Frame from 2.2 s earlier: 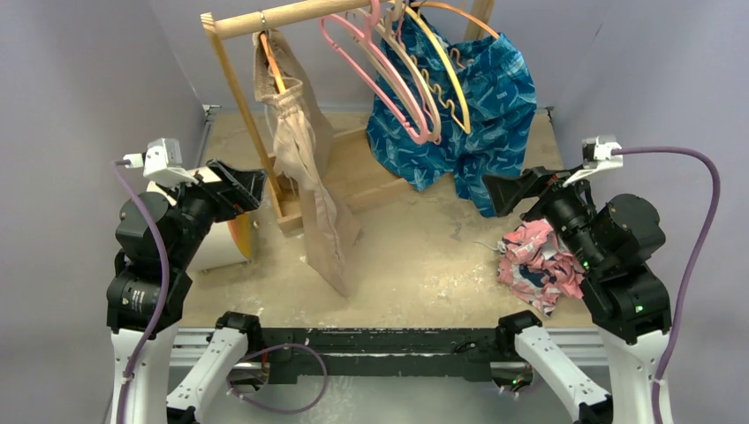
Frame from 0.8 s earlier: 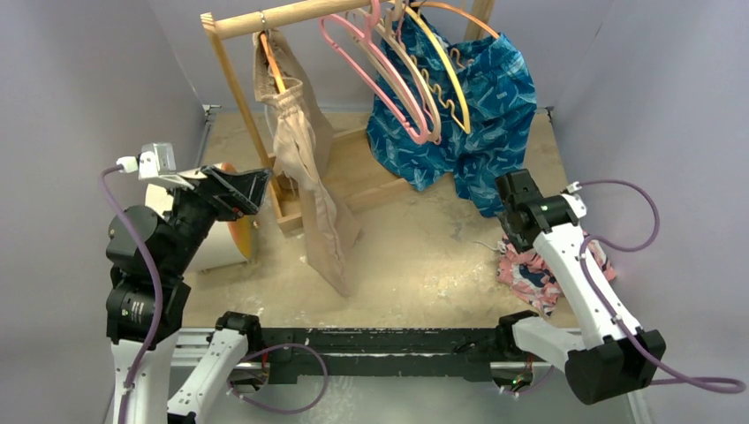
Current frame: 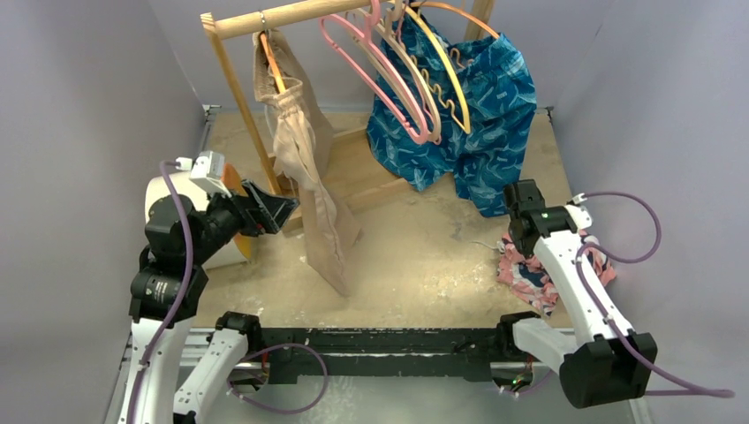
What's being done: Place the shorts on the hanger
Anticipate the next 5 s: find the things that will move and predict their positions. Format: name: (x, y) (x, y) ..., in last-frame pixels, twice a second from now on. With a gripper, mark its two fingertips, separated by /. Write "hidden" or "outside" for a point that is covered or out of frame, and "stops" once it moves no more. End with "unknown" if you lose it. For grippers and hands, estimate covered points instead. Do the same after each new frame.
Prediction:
pink patterned shorts: (550, 266) (522, 252) (471, 235) (445, 240) (441, 248) stops
robot's left gripper: (272, 198)/(296, 198) (277, 209)/(299, 209) (282, 199)/(298, 195) (283, 196)/(298, 193) (287, 191)/(302, 192) (284, 142)/(299, 147) (305, 118)/(317, 127) (401, 203)/(419, 212) (392, 250)/(405, 252) (406, 290)/(420, 290) (396, 292)/(410, 292)
robot's right gripper: (527, 243)/(528, 244) (510, 211)/(510, 211) (485, 170)/(485, 170) (476, 197)/(476, 197) (478, 212)/(478, 212) (478, 210)/(478, 210) (476, 210)/(476, 210) (480, 212)/(480, 212) (485, 213)/(485, 213) stops

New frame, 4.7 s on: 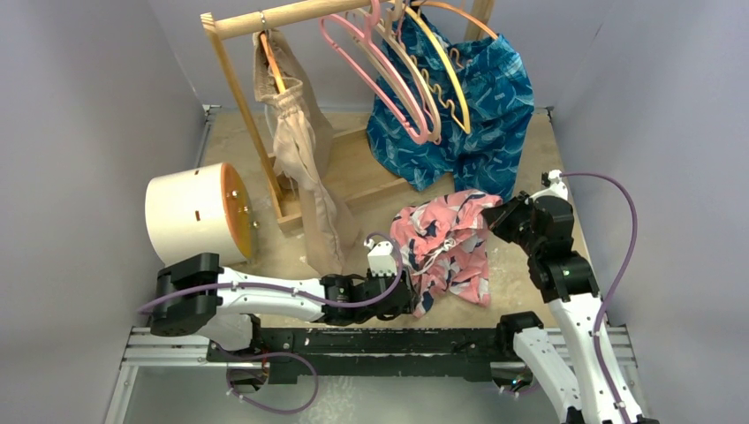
robot's left gripper: (403, 296)/(417, 296) (396, 292)/(410, 291) (399, 291)/(413, 290) (396, 291)/(408, 290) (409, 287)/(409, 287) (381, 212)/(381, 212) (380, 243)/(380, 243) (384, 247)/(384, 247) stops
robot's right gripper: (486, 211)/(486, 211) (486, 211)/(486, 211) (486, 211)/(486, 211) (486, 211)/(486, 211) (486, 213)/(486, 213) (510, 194)/(510, 194) (491, 205)/(502, 208) (478, 156)/(489, 156) (452, 119)/(464, 117) (421, 110)/(436, 108) (399, 113)/(412, 110)

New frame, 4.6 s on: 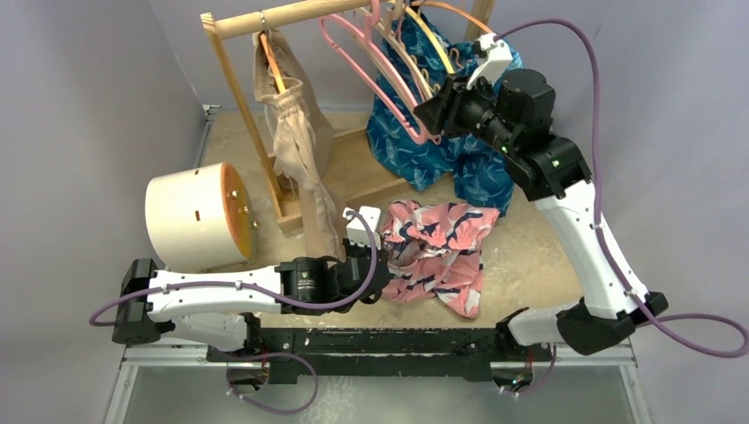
pink patterned shorts: (434, 252) (431, 251) (427, 251) (422, 251) (415, 252) (401, 253) (392, 252) (391, 252) (390, 252) (384, 254) (379, 255)
pink plastic hanger: (377, 70) (379, 68) (381, 66) (398, 102) (429, 173) (448, 227) (447, 236) (445, 238) (444, 238) (438, 235) (437, 235)
robot's left gripper: (388, 251)/(388, 251) (383, 250)/(383, 250) (372, 234)/(372, 234) (366, 223)/(366, 223) (364, 221)/(364, 221) (350, 199)/(350, 199) (338, 192)/(338, 192) (350, 194)/(350, 194) (346, 190)/(346, 190) (355, 187)/(355, 187) (345, 185)/(345, 185)
robot's right gripper: (418, 110)/(433, 107) (393, 113)/(403, 110) (407, 101)/(408, 101) (438, 131)/(439, 130) (487, 217)/(487, 217) (499, 275)/(499, 274) stops

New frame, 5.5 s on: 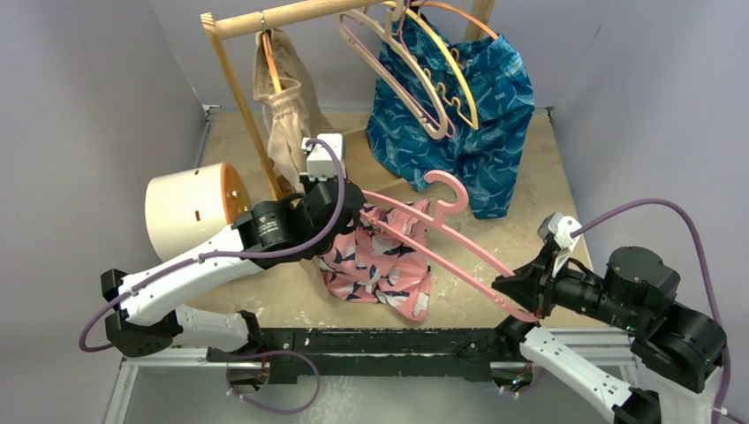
pink patterned shorts: (377, 255) (377, 255) (379, 244) (379, 234) (372, 218) (356, 223) (351, 237) (350, 247) (346, 257) (348, 256) (359, 240)
pink plastic hanger: (438, 239) (439, 239) (422, 226) (420, 209) (414, 200) (400, 211) (393, 217) (392, 224) (388, 234) (396, 229) (400, 179)
beige shorts on an orange hanger: (301, 162) (301, 162) (301, 162) (295, 156) (291, 153) (284, 152) stops
robot's left gripper: (342, 184)/(342, 184) (343, 185)/(343, 185) (367, 182)/(367, 182) (391, 190)/(395, 192) (378, 190)/(388, 208) (342, 173)/(351, 196) (328, 174)/(337, 201) (341, 187)/(345, 212) (355, 219)/(355, 225) (357, 225)/(357, 226) (354, 186)/(355, 187)
robot's right gripper: (494, 280)/(494, 280) (495, 281)/(495, 280) (475, 262)/(475, 261) (467, 248)/(467, 247) (466, 247)/(467, 247) (459, 254)/(459, 254) (451, 251)/(451, 251) (448, 257)/(448, 257) (439, 252)/(439, 252) (448, 246)/(457, 226) (479, 225)/(493, 214)

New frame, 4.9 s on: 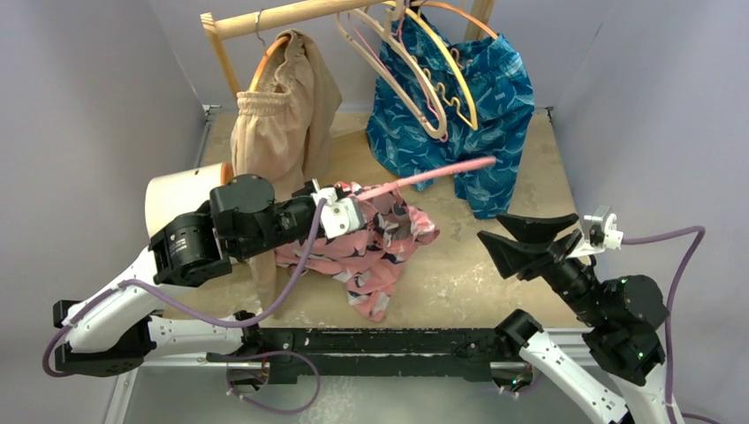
pink patterned shorts: (357, 241) (367, 233) (366, 244) (367, 247) (371, 247) (376, 252) (378, 253) (375, 257) (371, 263) stops
pink plastic hanger: (401, 185) (395, 155) (393, 159) (391, 160) (378, 189) (380, 210) (385, 214) (378, 224) (380, 235) (383, 240) (385, 242)
robot's left gripper: (355, 195)/(355, 196) (359, 177)/(360, 178) (368, 186)/(369, 187) (365, 189)/(366, 190) (346, 208)/(346, 208) (342, 231)/(343, 232) (350, 233)/(351, 234) (351, 239)/(351, 240) (356, 249)/(357, 250) (361, 255)/(361, 256) (364, 257)/(365, 258)
robot's right gripper: (479, 229)/(495, 214) (445, 210)/(458, 206) (430, 207)/(444, 203) (428, 201)/(437, 199) (454, 174)/(454, 174) (472, 171)/(472, 171) (475, 180)/(475, 180) (436, 220)/(445, 213) (437, 230)/(447, 212) (417, 246)/(421, 225) (413, 250)/(415, 232)

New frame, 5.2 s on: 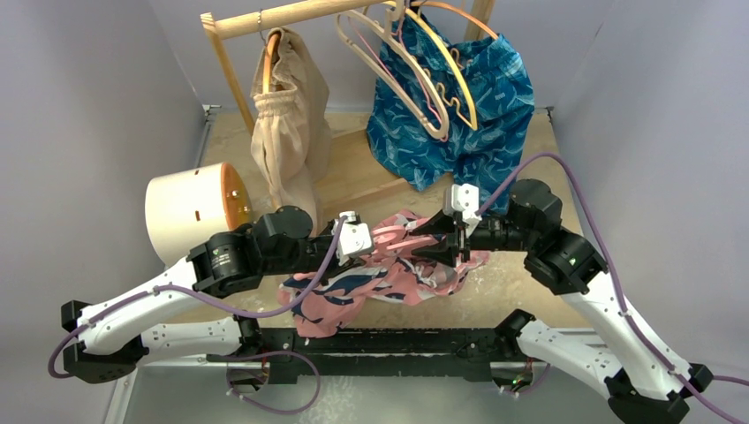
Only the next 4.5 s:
pink patterned shorts: (376, 267) (376, 268) (373, 272) (373, 276) (387, 267) (390, 249) (397, 244) (422, 231) (476, 213) (490, 216)
pink plastic hanger: (385, 242) (385, 242) (388, 243) (393, 243) (406, 235) (420, 224) (428, 216) (456, 199) (519, 181) (520, 191)
beige shorts on an orange hanger: (291, 155) (291, 155) (290, 155) (289, 155) (291, 154) (296, 152) (299, 151) (307, 146) (319, 142) (320, 145)
robot's left gripper: (366, 259)/(366, 259) (368, 260)/(368, 261) (366, 257)/(367, 258) (343, 247)/(344, 251) (304, 204)/(320, 226) (327, 195)/(338, 209) (322, 182)/(322, 182) (324, 192)/(340, 203) (302, 200)/(321, 210) (307, 207)/(327, 219)
robot's right gripper: (413, 251)/(414, 234) (406, 251)/(407, 241) (409, 252)/(409, 252) (419, 250)/(419, 250) (431, 232)/(431, 232) (447, 226)/(447, 226) (454, 231)/(454, 231) (467, 207)/(467, 207) (547, 197)/(547, 197) (527, 204)/(527, 204)

